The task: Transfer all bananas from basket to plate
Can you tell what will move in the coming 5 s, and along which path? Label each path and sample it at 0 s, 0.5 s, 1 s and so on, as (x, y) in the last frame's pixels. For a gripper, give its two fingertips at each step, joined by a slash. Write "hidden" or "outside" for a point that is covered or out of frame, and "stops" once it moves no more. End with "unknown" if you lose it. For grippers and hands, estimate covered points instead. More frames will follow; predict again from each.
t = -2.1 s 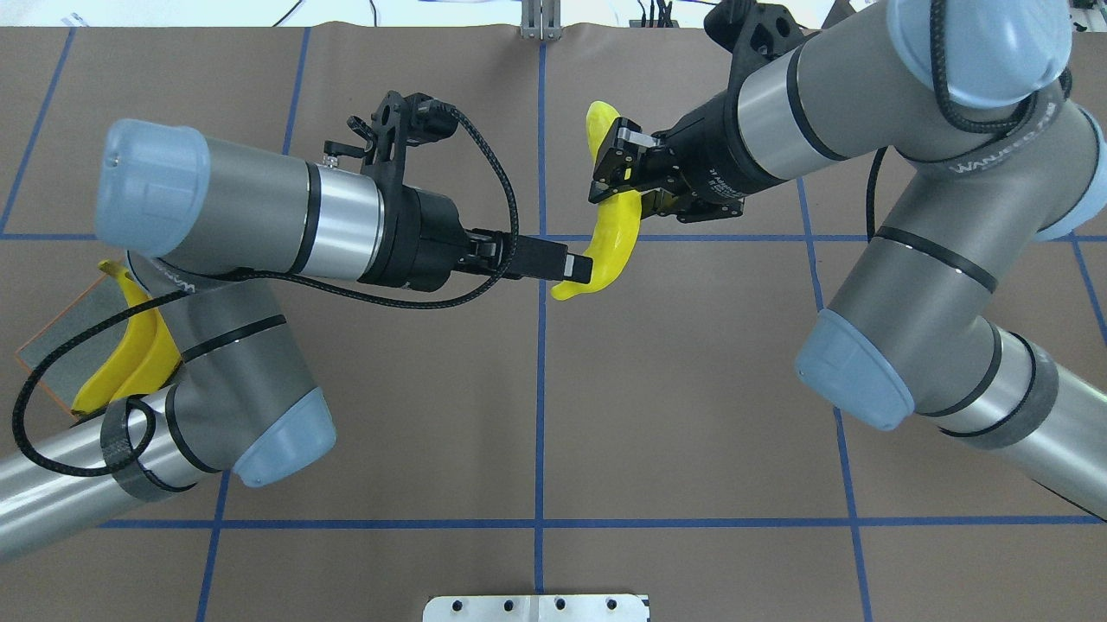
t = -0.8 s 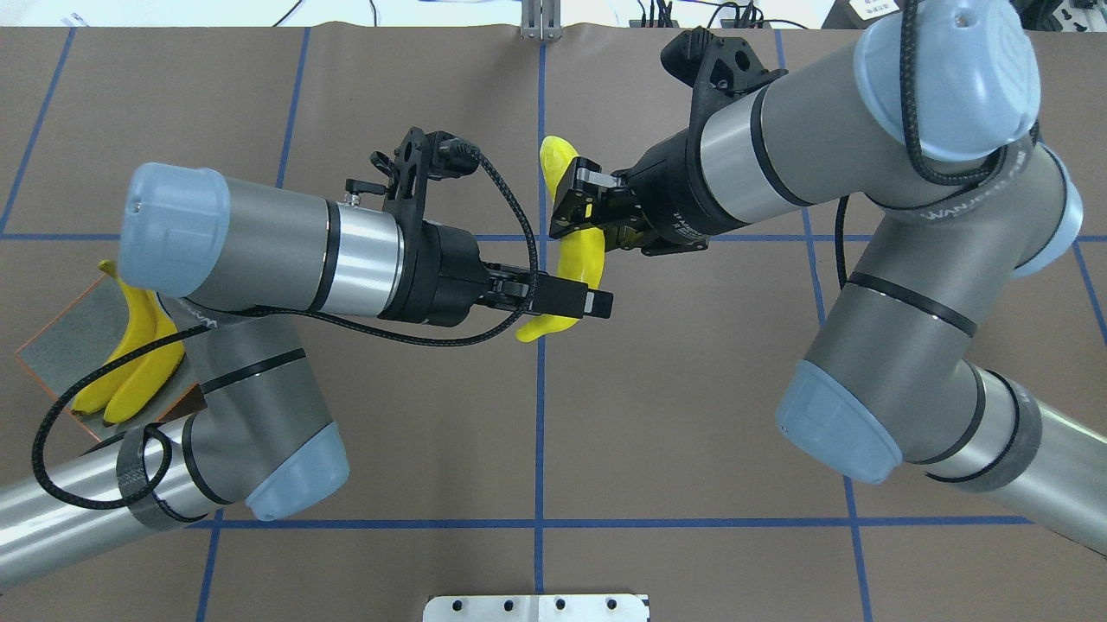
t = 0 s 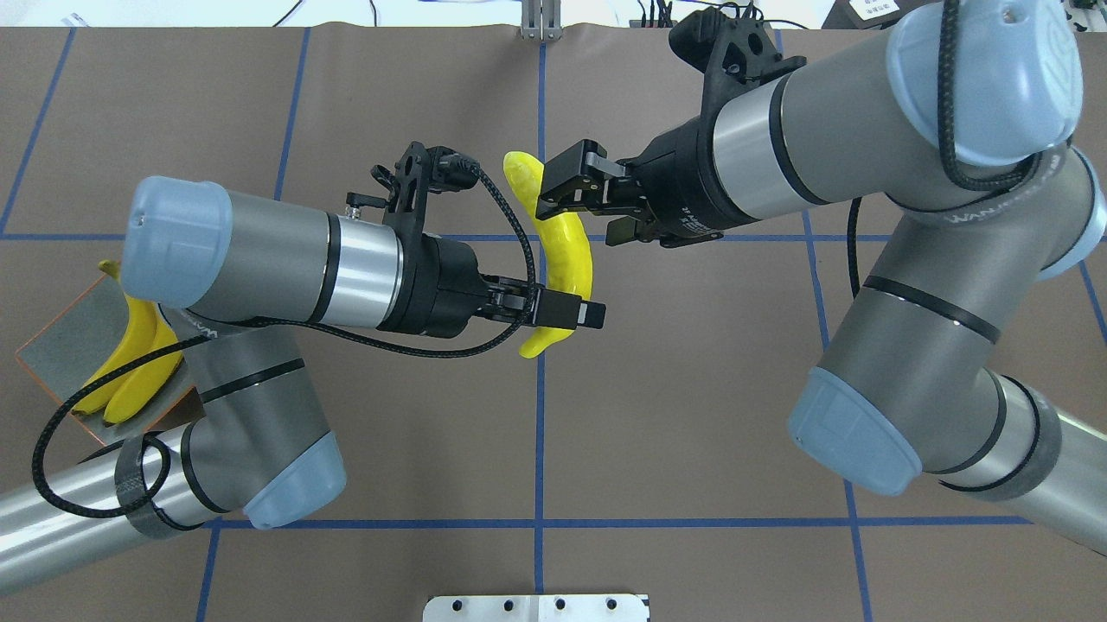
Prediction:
yellow banana: (560, 252) (492, 266) (340, 291) (248, 302) (171, 313) (172, 325) stops
robot's left gripper: (578, 311)/(603, 316) (526, 325)/(549, 330) (374, 344)/(394, 347) (252, 348)/(274, 352) (185, 364)/(208, 371) (161, 370)/(189, 381) (134, 344)/(185, 368) (120, 300)/(165, 320) (130, 287)/(174, 307) (139, 280)/(183, 300) (143, 277)/(186, 298)
robot's right gripper: (544, 210)/(606, 233) (600, 156)/(674, 191) (731, 143)/(800, 163) (866, 161)/(936, 161) (1002, 175)/(1071, 162) (1066, 168)/outside outside outside outside outside outside

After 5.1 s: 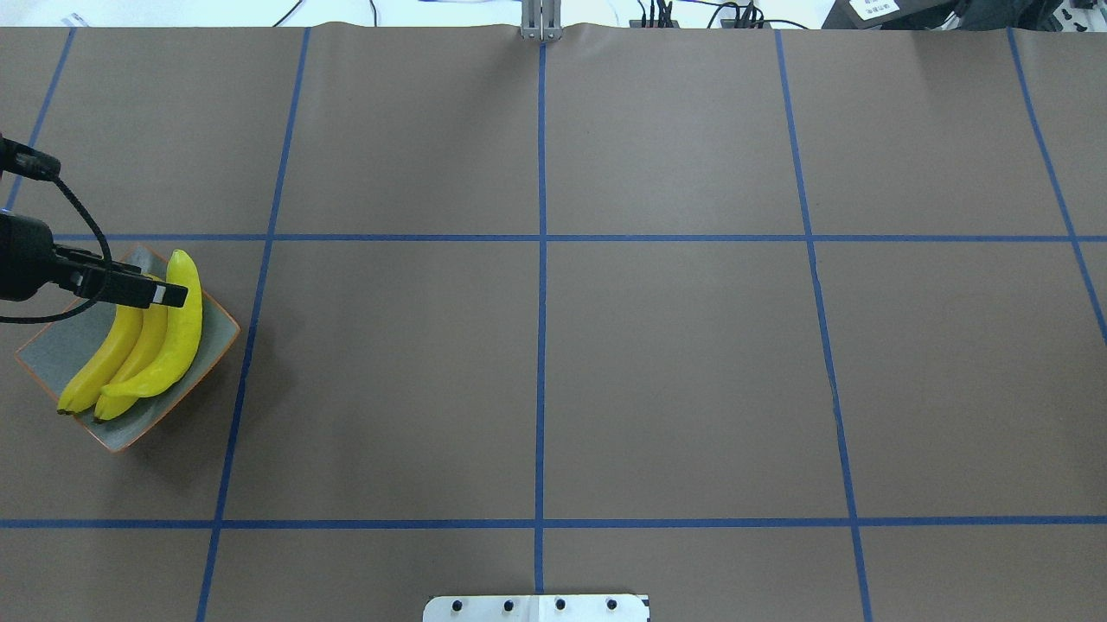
robot's left gripper: (144, 277)/(187, 298) (148, 276)/(191, 297) (154, 272)/(197, 293) (160, 269)/(202, 290) (165, 266)/(207, 287) (166, 265)/(208, 287) (168, 264)/(210, 285) (171, 262)/(214, 282) (173, 261)/(215, 281) (176, 260)/(219, 278) (208, 247)/(253, 257)

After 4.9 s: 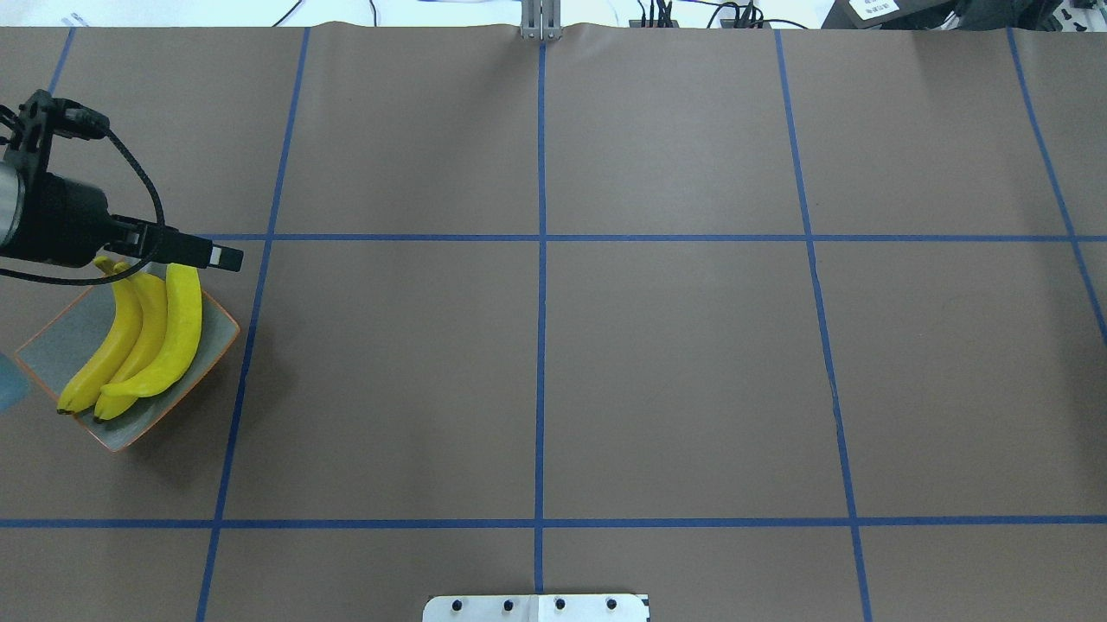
yellow banana: hidden (1100, 107) (994, 63) (797, 103) (659, 181) (580, 230) (544, 253) (537, 256) (522, 258) (507, 259) (346, 273)
robot's left gripper: (200, 250)/(245, 261) (278, 244)/(327, 247) (364, 237)/(419, 229) (438, 223)/(499, 204) (480, 215)/(543, 188) (499, 238)/(564, 213) (514, 254)/(575, 232) (536, 244)/(571, 232) (535, 245)/(560, 237) (495, 258)/(518, 251) (343, 268)/(364, 268)
robot's right gripper: outside outside outside/(1018, 2) (827, 14)/(839, 44) (687, 97)/(704, 124) (606, 135)/(627, 161) (572, 150)/(594, 177) (568, 148)/(591, 174) (569, 105)/(624, 163) (659, 74)/(716, 133) (803, 89)/(869, 123)

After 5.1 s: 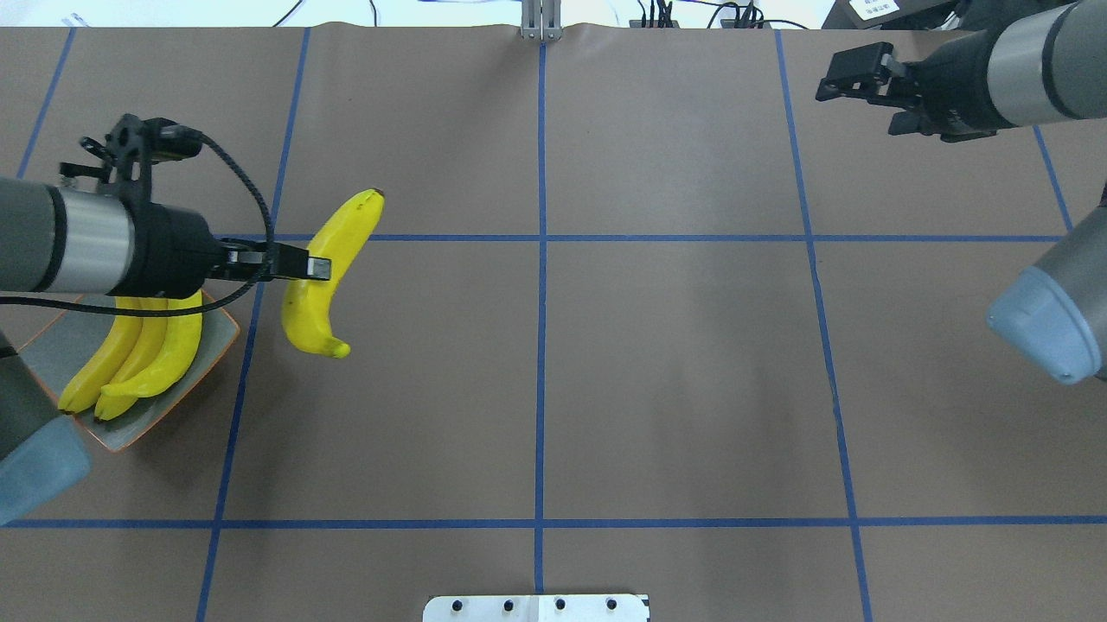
yellow banana: (323, 275) (233, 288) (135, 291) (99, 292) (100, 300) (112, 314) (111, 340) stops
robot's left gripper: (317, 270)/(338, 270) (164, 289)/(185, 296) (111, 271)/(127, 290) (91, 275)/(96, 301) (107, 277)/(109, 303) (122, 284)/(122, 315) (106, 258)/(111, 327) (35, 220)/(72, 271) outside outside outside
robot's right gripper: (825, 93)/(892, 123) (987, 131)/(1062, 137) (1014, 135)/(1090, 139) (1020, 133)/(1095, 138) (1034, 127)/outside (1039, 124)/outside (1043, 127)/outside (1094, 142)/outside outside outside outside

